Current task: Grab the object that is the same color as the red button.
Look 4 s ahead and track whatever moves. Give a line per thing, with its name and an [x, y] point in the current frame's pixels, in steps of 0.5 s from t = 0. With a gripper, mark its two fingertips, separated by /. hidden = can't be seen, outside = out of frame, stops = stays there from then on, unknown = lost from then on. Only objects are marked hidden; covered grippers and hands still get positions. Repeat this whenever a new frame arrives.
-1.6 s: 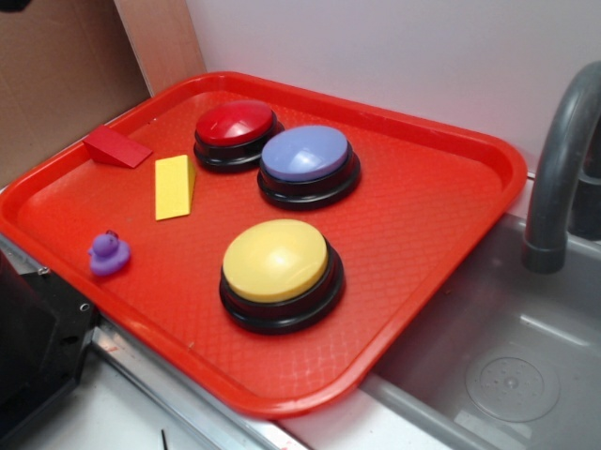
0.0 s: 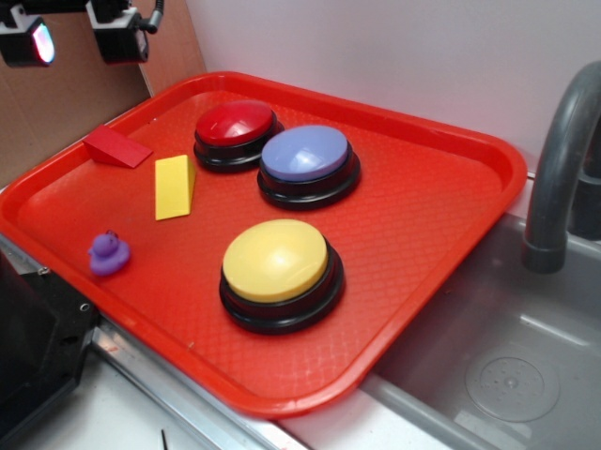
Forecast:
red wedge block: [116, 147] [116, 147] [116, 147] [116, 147] [116, 147] [116, 147] [113, 139] [107, 117] [100, 96]
robot's right gripper: [56, 65]/[132, 62] [56, 65]/[133, 62] [76, 97]/[141, 72] [96, 128]/[151, 99] [89, 154]/[142, 125] [96, 163]/[149, 137] [88, 165]/[139, 140] [90, 161]/[129, 143] [88, 106]/[138, 89]

